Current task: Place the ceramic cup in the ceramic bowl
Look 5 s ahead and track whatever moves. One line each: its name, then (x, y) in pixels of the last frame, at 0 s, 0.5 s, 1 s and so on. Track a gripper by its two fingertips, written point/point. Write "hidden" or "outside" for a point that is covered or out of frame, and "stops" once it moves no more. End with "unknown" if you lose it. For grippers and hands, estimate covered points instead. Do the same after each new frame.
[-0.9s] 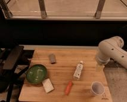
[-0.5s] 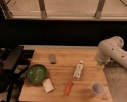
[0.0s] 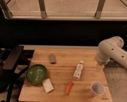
white ceramic cup: (97, 89) (97, 89) (97, 89) (97, 89) (97, 89) (97, 89) (97, 89) (97, 89) (97, 89) (96, 87) (94, 85)
robot's right gripper: (97, 73)/(94, 61) (97, 73)/(94, 61) (97, 73)/(94, 61) (98, 78)/(94, 65) (98, 81)/(94, 68) (98, 84)/(94, 71) (97, 85)/(92, 72) (96, 89)/(91, 77) (94, 89)/(90, 76) (93, 89)/(89, 77) (93, 89)/(89, 77)

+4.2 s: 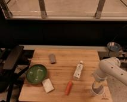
white ceramic cup: (97, 89) (95, 87) (93, 84) (91, 82) (88, 80) (86, 78) (84, 76) (81, 74) (79, 71) (77, 69) (75, 67)
robot's right gripper: (94, 89)/(90, 77) (93, 89)/(89, 77) (92, 89)/(89, 78) (92, 89)/(88, 78) (91, 87)/(88, 77) (88, 79)/(88, 77) (85, 74)/(85, 73) (83, 71)/(82, 70) (77, 68)/(77, 67) (73, 67)/(72, 65) (69, 66)/(69, 65)

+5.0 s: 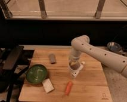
white ceramic cup: (75, 67) (71, 67) (68, 67) (64, 66) (60, 66) (57, 66) (53, 66) (50, 66) (46, 65) (43, 65) (39, 65)
robot's right gripper: (69, 66)/(69, 65) (65, 66)/(64, 65) (60, 65)/(59, 64) (55, 65)/(54, 64) (51, 65)/(50, 65) (46, 66)/(45, 65) (41, 67)/(40, 66) (39, 67)/(38, 66) (37, 68)/(36, 67) stops

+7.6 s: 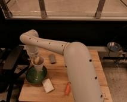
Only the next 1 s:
white ceramic cup: (38, 64) (39, 67) (40, 68)
robot's right gripper: (37, 67)/(33, 65) (37, 69)/(35, 68) (41, 72)/(32, 68)

